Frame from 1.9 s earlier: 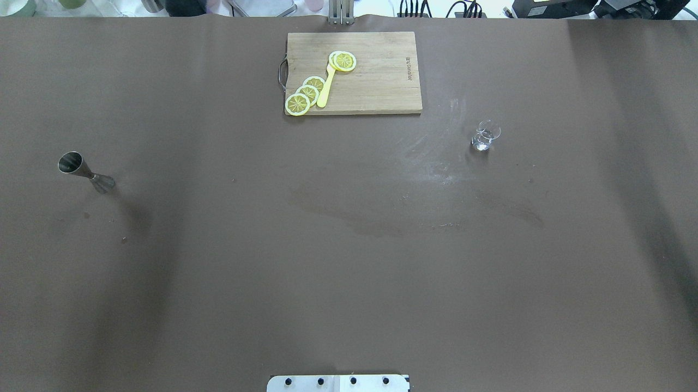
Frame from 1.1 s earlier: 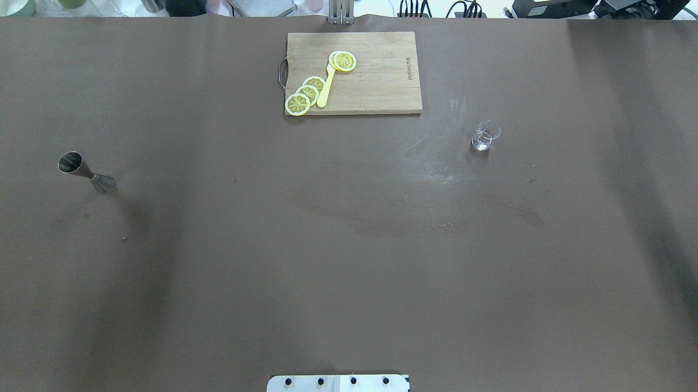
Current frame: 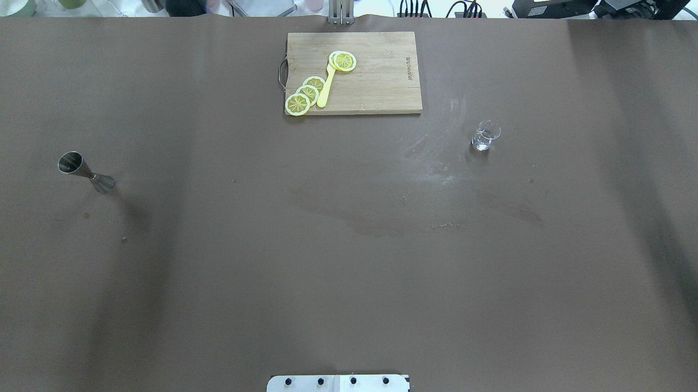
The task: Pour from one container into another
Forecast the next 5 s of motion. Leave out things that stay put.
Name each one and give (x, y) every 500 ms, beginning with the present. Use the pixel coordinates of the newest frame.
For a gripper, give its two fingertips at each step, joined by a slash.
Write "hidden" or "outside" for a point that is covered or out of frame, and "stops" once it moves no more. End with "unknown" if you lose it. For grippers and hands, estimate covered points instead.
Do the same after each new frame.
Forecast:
robot's left gripper: outside outside outside outside outside outside outside outside outside outside (10, 151)/(45, 183)
robot's right gripper: outside outside outside outside (691, 120)/outside (634, 116)/(673, 106) (584, 123)/(612, 105) (570, 131)/(589, 109) (565, 130)/(577, 103) (556, 144)/(561, 112) (545, 143)/(548, 109)

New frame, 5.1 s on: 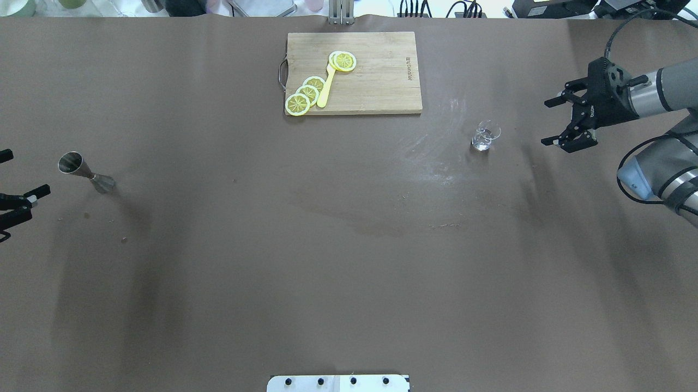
small clear glass cup: (485, 136) (485, 136) (485, 136) (485, 136) (485, 136) (485, 136) (485, 136) (486, 135) (488, 128) (491, 121) (494, 113)
robot's left gripper: (15, 155)/(49, 188) (24, 181)/(58, 208) outside/(37, 192) (18, 152)/(56, 172) (41, 151)/(78, 169) (47, 152)/(83, 170) (52, 151)/(89, 168) (53, 159)/(91, 172) (57, 171)/(97, 182) (49, 175)/(92, 180) (52, 181)/(95, 182)
robot's right gripper: (543, 143)/(546, 108) (530, 155)/(530, 121) (520, 161)/(519, 126) (508, 154)/(507, 119) (500, 156)/(498, 122) (495, 152)/(493, 118) (491, 151)/(488, 117) (486, 152)/(484, 122) (485, 151)/(483, 126) (483, 146)/(481, 128) (490, 128)/(489, 110)

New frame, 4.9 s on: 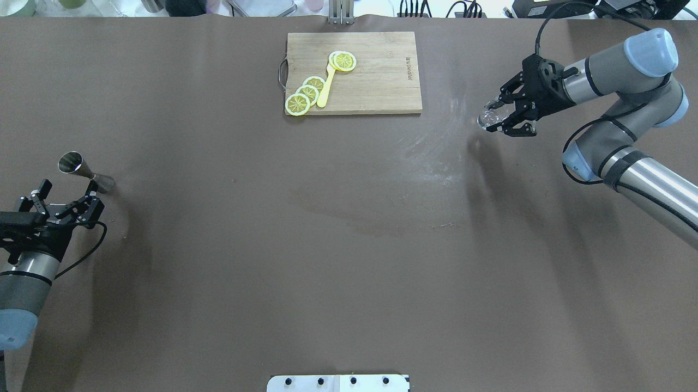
steel jigger: (87, 174) (87, 174) (87, 174) (87, 174) (87, 174) (87, 174) (87, 174) (87, 174) (86, 170) (103, 156) (186, 134)
small clear glass cup: (493, 115) (497, 96) (503, 77) (517, 67) (520, 57) (527, 48) stops
robot's left gripper: (51, 181)/(94, 182) (56, 181)/(98, 182) (57, 181)/(99, 179) (66, 180)/(103, 176) (76, 176)/(100, 174) (81, 175)/(101, 173) (82, 174)/(100, 172) (84, 172)/(100, 171) (86, 170)/(96, 169) (105, 156)/(115, 155) (186, 132)/(196, 133)
robot's right gripper: (489, 131)/(487, 113) (495, 113)/(494, 94) (496, 93)/(495, 72) (509, 82)/(509, 61) (511, 73)/(512, 52) (519, 65)/(520, 43) stops

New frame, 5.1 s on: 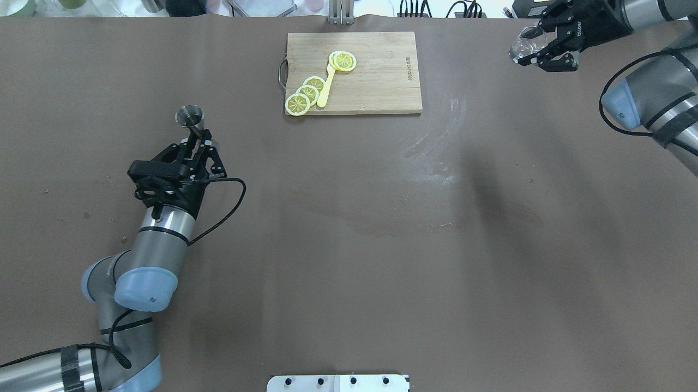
steel jigger: (197, 131) (293, 124) (357, 124) (391, 130) (405, 135) (405, 135) (405, 135) (406, 135) (411, 137) stops
small clear glass cup: (528, 46) (510, 43) (492, 50) (484, 62) (478, 77) (472, 97) (471, 94) (470, 89) (447, 70) (441, 75) (448, 79)
robot's left gripper: (199, 130)/(210, 131) (294, 123)/(303, 128) (353, 122)/(362, 128) (387, 131)/(396, 138) (396, 136)/(405, 143) (396, 137)/(404, 143) (396, 136)/(404, 143) (396, 136)/(405, 143) (403, 138)/(411, 146) stops
robot's right gripper: (518, 63)/(519, 42) (502, 60)/(503, 38) (474, 74)/(475, 49) (466, 88)/(467, 61) (466, 103)/(464, 75) (464, 122)/(460, 95) (468, 117)/(462, 90) (471, 114)/(463, 88) (452, 97)/(444, 72) (448, 99)/(438, 75) (457, 104)/(447, 81)

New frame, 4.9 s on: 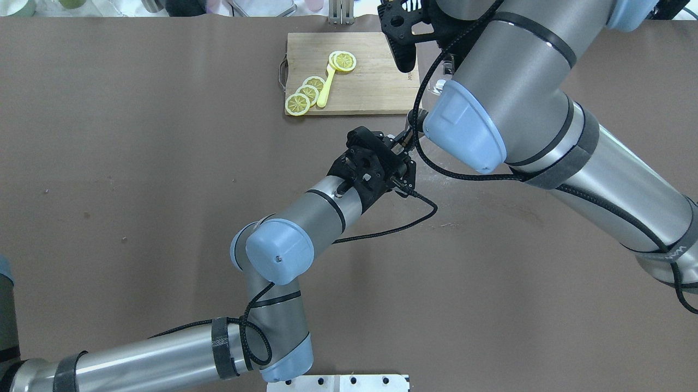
small clear glass cup: (447, 78) (452, 83) hidden hidden hidden (458, 108) (455, 107) (451, 106) (449, 103) hidden hidden
robot's right gripper: (456, 103)/(446, 80) (462, 108)/(451, 85) (463, 113)/(452, 91) (463, 115)/(452, 93) (459, 119)/(448, 98) (463, 125)/(452, 104) (460, 124)/(448, 104) (458, 122)/(446, 102) (456, 119)/(445, 100) (450, 113)/(439, 93) (468, 96)/(457, 74)

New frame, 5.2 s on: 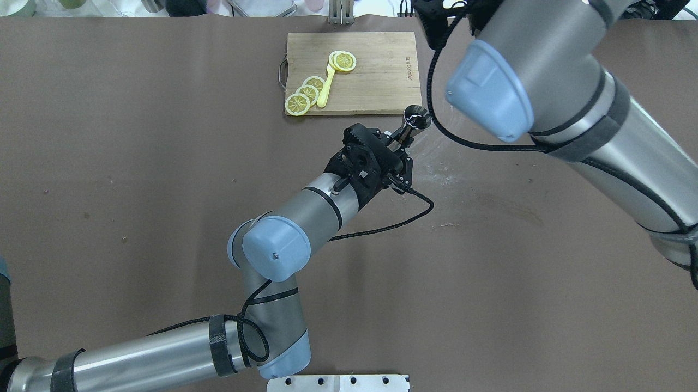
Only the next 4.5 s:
steel jigger: (411, 131) (367, 120) (305, 108) (244, 96) (159, 111) (97, 115) (92, 135) (92, 148) (92, 154) (88, 158)
small clear glass cup: hidden (512, 75) (533, 86) (554, 97) (558, 108) (560, 116) (549, 136) (537, 167) (531, 184) (528, 191)
robot's left gripper: (403, 132)/(411, 140) (388, 110)/(397, 118) (331, 72)/(340, 80) (237, 96)/(245, 103) (152, 112)/(161, 117) (99, 116)/(108, 119) (93, 135)/(102, 137) (94, 150)/(104, 150) (94, 156)/(104, 155) (88, 159)/(99, 157)
robot's right gripper: (488, 93)/(478, 71) (523, 88)/(514, 64) (538, 102)/(530, 78) (545, 118)/(538, 94) (553, 125)/(546, 103) (556, 132)/(550, 111) (542, 152)/(538, 131) (532, 181)/(530, 161) (528, 198)/(525, 178) (527, 202)/(523, 183)

